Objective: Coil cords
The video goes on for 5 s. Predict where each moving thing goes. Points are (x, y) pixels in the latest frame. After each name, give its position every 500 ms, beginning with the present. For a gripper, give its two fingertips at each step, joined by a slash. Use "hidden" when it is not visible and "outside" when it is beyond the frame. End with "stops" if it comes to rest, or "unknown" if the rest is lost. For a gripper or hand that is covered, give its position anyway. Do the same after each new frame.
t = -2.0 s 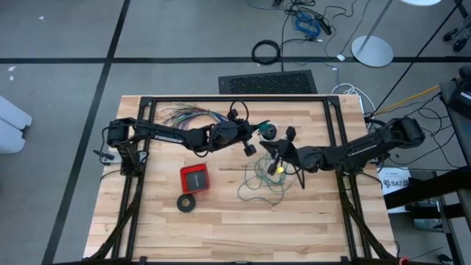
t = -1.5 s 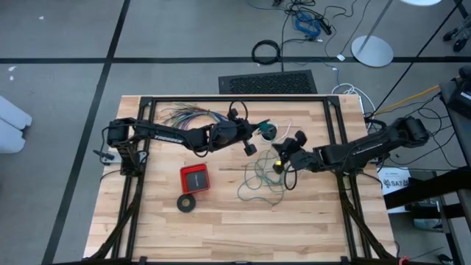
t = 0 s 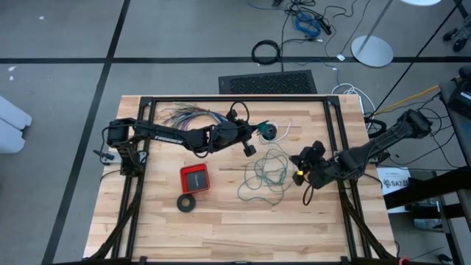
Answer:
robot's right gripper: (290, 158)/(291, 157) (280, 171)/(284, 163) (266, 160)/(268, 153) (261, 150)/(263, 144) (260, 143)/(260, 143) (271, 132)/(271, 132) (264, 163)/(264, 163) (283, 143)/(283, 143) (285, 155)/(285, 155) (274, 178)/(274, 177) (272, 192)/(271, 183)

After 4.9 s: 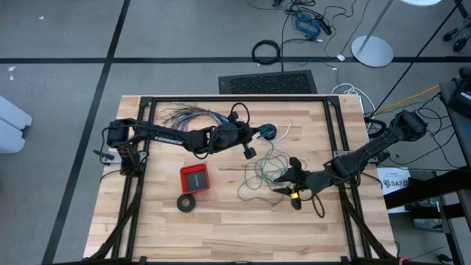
robot's right gripper: (274, 190)/(274, 182) (266, 167)/(267, 160) (276, 176)/(277, 170) (283, 195)/(283, 189) (267, 159)/(270, 153) (260, 148)/(263, 142) (260, 145)/(260, 144) (259, 147)/(260, 147) (274, 153)/(274, 153) (264, 188)/(264, 188) (278, 165)/(278, 165)

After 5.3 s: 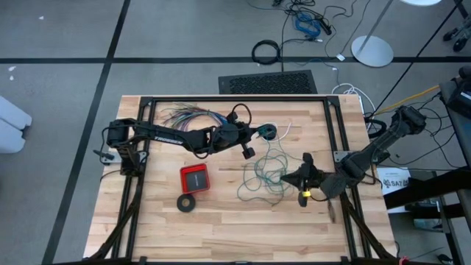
robot's right gripper: (281, 178)/(281, 178) (290, 182)/(291, 178) (297, 174)/(301, 168) (273, 168)/(276, 161) (265, 147)/(269, 141) (262, 140)/(264, 136) (260, 147)/(260, 147) (277, 151)/(277, 151) (260, 177)/(260, 177) (277, 159)/(277, 159) (288, 164)/(288, 164)

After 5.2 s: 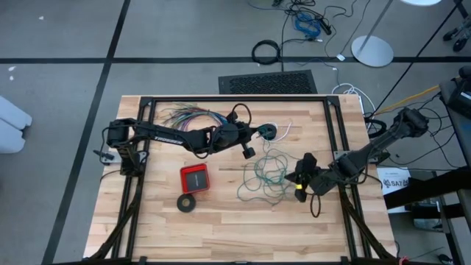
robot's right gripper: (286, 177)/(286, 177) (292, 178)/(295, 173) (271, 163)/(274, 156) (263, 146)/(267, 140) (262, 138)/(264, 135) (254, 155)/(254, 154) (275, 147)/(275, 147) (260, 173)/(260, 173) (262, 188)/(262, 188) (274, 183)/(274, 183) (286, 187)/(286, 183)

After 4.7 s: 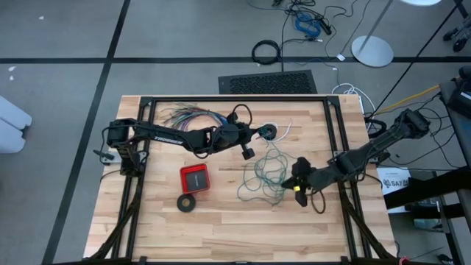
robot's right gripper: (282, 186)/(283, 185) (286, 188)/(287, 182) (282, 186)/(284, 179) (261, 162)/(264, 155) (259, 147)/(262, 143) (261, 144)/(264, 140) (261, 144)/(264, 140) (257, 146)/(257, 145) (266, 149)/(266, 149) (266, 164)/(266, 164) (263, 174)/(263, 174)

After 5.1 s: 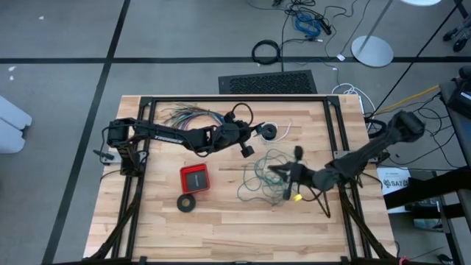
robot's left gripper: (254, 127)/(254, 127) (254, 127)/(254, 127) (259, 130)/(259, 130) (258, 127)/(258, 127) (247, 125)/(247, 125) (227, 126)/(227, 126) (208, 126)/(208, 126) (210, 130)/(210, 130) (230, 132)/(230, 132) (237, 137)/(237, 137) (241, 142)/(241, 142)
robot's right gripper: (268, 166)/(268, 166) (288, 154)/(288, 154) (283, 169)/(283, 169) (272, 180)/(272, 179) (273, 182)/(275, 175) (273, 182)/(274, 175) (275, 177)/(277, 170) (274, 174)/(276, 167) (266, 165)/(268, 158) (249, 168)/(251, 161) (247, 153)/(249, 146)

